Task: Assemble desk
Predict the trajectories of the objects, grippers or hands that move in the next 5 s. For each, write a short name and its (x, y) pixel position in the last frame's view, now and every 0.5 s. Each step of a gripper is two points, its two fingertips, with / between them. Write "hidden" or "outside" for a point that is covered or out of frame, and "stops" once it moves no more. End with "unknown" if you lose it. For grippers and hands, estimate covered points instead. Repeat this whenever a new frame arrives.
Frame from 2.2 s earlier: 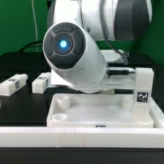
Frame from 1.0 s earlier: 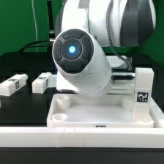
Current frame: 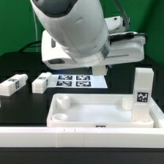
white desk leg: (99, 68) (97, 60) (100, 63) (94, 67) (84, 70) (77, 73) (67, 76) (55, 78) (55, 80) (56, 82) (54, 85)
gripper: (94, 68)/(106, 67) (92, 68)/(104, 66) (93, 62)/(107, 60) (83, 61)/(97, 59) (74, 63)/(89, 62) (63, 61)/(79, 61) (58, 63)/(73, 63) (46, 63)/(62, 65) (49, 67)/(65, 68) (49, 68)/(65, 69) (47, 71)/(62, 72)

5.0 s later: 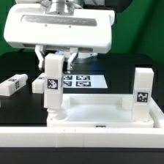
white desk leg: (54, 85) (57, 85) (60, 86) (63, 87) (64, 89) (64, 89) (63, 89) stops
gripper: (47, 71)/(62, 72) (50, 71)/(65, 72) (50, 71)/(66, 72) (58, 74)/(74, 75) (57, 75)/(73, 77) (57, 76)/(73, 77) (56, 76)/(72, 77) (49, 76)/(79, 78) (45, 64)/(80, 66) (46, 64)/(82, 66) (52, 71)/(86, 70)

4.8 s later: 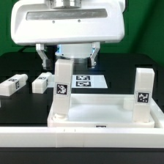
white desk top: (101, 112) (101, 112) (103, 112) (106, 112) (106, 112) (105, 113) stops
white desk leg: (143, 96) (143, 96) (146, 95) (148, 95) stops
gripper: (51, 69)/(86, 68) (47, 75)/(82, 73) (52, 74)/(79, 73) (57, 75)/(73, 74) (56, 75)/(71, 75) (56, 74)/(66, 75) (60, 75)/(65, 76) (56, 75)/(72, 77) (51, 76)/(81, 77) (49, 77)/(84, 76) (48, 78)/(81, 76)

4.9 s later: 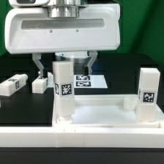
gripper: (48, 78)/(82, 76) (57, 77)/(72, 76) (56, 77)/(72, 76) (56, 77)/(69, 77) (59, 77)/(68, 78) (61, 77)/(67, 79) (53, 77)/(76, 79) (52, 78)/(84, 79) (50, 79)/(84, 78) (51, 79)/(78, 78) (57, 79)/(72, 78)

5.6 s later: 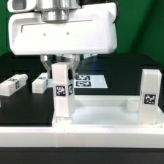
white desk top: (106, 114) (106, 114) (106, 114) (106, 114) (106, 114) (105, 114) (103, 114) (101, 113) (104, 112) stops
white desk leg: (149, 97) (150, 97) (150, 97) (150, 97) (150, 97) (149, 97) (147, 97) (144, 95) (147, 95) stops
gripper: (56, 79)/(70, 79) (57, 78)/(68, 79) (54, 78)/(72, 80) (49, 79)/(80, 79) (46, 80)/(80, 78) (43, 80)/(76, 78) (52, 80)/(67, 78) (53, 80)/(69, 79) (56, 80)/(70, 80) (55, 79)/(70, 81) (49, 79)/(79, 81)

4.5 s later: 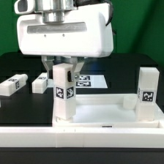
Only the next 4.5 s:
gripper: (55, 79)/(70, 81) (49, 79)/(79, 81) (48, 80)/(83, 80) (48, 81)/(82, 79) (54, 81)/(73, 80) (56, 81)/(71, 80) (57, 81)/(72, 81) (60, 80)/(72, 82) (54, 79)/(77, 83) (48, 80)/(81, 82)

